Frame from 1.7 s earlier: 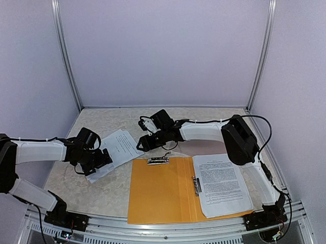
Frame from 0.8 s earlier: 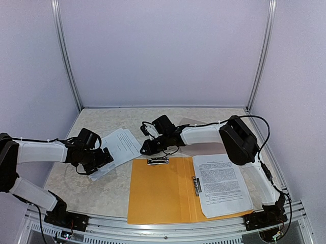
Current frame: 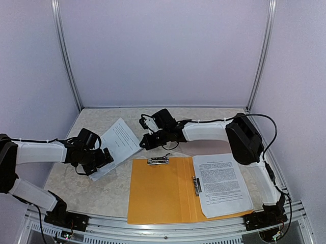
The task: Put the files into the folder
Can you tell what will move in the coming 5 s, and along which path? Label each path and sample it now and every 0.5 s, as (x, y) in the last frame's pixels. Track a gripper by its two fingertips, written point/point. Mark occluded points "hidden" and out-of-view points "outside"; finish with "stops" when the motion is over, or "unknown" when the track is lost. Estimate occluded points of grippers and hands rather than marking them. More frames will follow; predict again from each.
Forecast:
white printed sheet: (112, 149) (122, 149) (133, 149) (146, 179) (155, 199) (151, 205) (156, 201) (160, 197) (164, 194) stops
left gripper: (97, 171)/(113, 160) (99, 153)/(112, 143) (102, 136)/(110, 127) (111, 140)/(118, 133) (117, 144)/(123, 138) (121, 147)/(127, 141) (123, 146)/(129, 141) (124, 146)/(130, 141) (125, 147)/(130, 142) stops
right gripper: (140, 145)/(142, 147) (147, 144)/(149, 146) (154, 144)/(156, 146) (175, 167)/(177, 169) (185, 177)/(187, 179) (177, 177)/(180, 179) (174, 168)/(176, 170) (174, 163)/(176, 165) (174, 159)/(177, 161) stops

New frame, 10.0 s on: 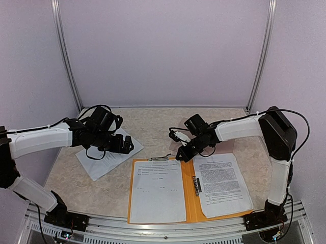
left gripper: (128, 152)/(134, 147) (129, 151)/(134, 146) (133, 152)/(139, 147) (136, 153)/(142, 148) (138, 154)/(145, 149) (138, 154)/(144, 149) (138, 154)/(144, 149) (138, 154)/(144, 149) (138, 154)/(144, 149) (137, 154)/(143, 149) (140, 152)/(146, 148)
right gripper: (175, 159)/(178, 161) (175, 158)/(177, 160) (172, 154)/(178, 157) (169, 152)/(177, 156) (165, 153)/(175, 156) (163, 155)/(173, 158) (162, 157)/(171, 160) (160, 158)/(169, 161) (157, 157)/(166, 160) (153, 155)/(162, 158) (158, 152)/(167, 156)

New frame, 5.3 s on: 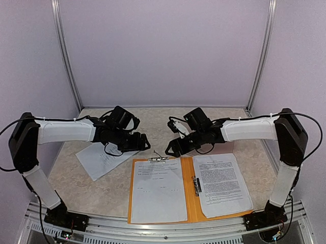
left gripper: (144, 149)/(150, 146) (157, 151)/(162, 149) (154, 154)/(158, 152) (154, 154)/(157, 152) (153, 154)/(157, 152) (152, 155)/(156, 153) (151, 156)/(155, 154) stops
right gripper: (165, 152)/(174, 156) (173, 156)/(181, 160) (171, 156)/(180, 160) (171, 157)/(180, 161) (171, 158)/(180, 162) (171, 158)/(180, 162) (171, 158)/(180, 162) (169, 158)/(176, 161) (165, 158)/(170, 161) (163, 161)/(167, 163) (163, 162)/(167, 164)

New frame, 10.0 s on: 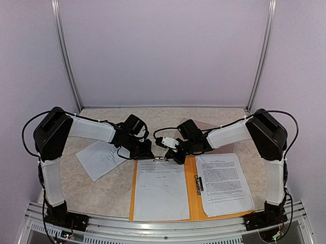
white printed sheet: (161, 191) (161, 190) (160, 189) (160, 188) (159, 187) (158, 187) (158, 187) (164, 194) (166, 196) stops
orange folder with metal clips: (190, 187) (190, 187) (189, 186) (188, 186) (188, 185) (187, 185) (187, 185) (192, 189) (194, 190) stops
left gripper: (151, 159)/(154, 157) (151, 160)/(154, 158) (151, 159)/(154, 157) (150, 158)/(154, 156) (150, 157)/(154, 155) (149, 156)/(153, 154) (142, 156)/(150, 152) (128, 164)/(143, 159) (128, 176)/(144, 169) (134, 178)/(150, 171) (138, 177)/(153, 169)
right gripper: (165, 157)/(167, 159) (165, 157)/(167, 159) (165, 156)/(167, 158) (164, 155)/(167, 157) (164, 154)/(166, 157) (164, 154)/(166, 156) (164, 154)/(166, 156) (165, 159)/(170, 161) (169, 154)/(179, 160) (176, 177)/(188, 183) (174, 213)/(194, 220)

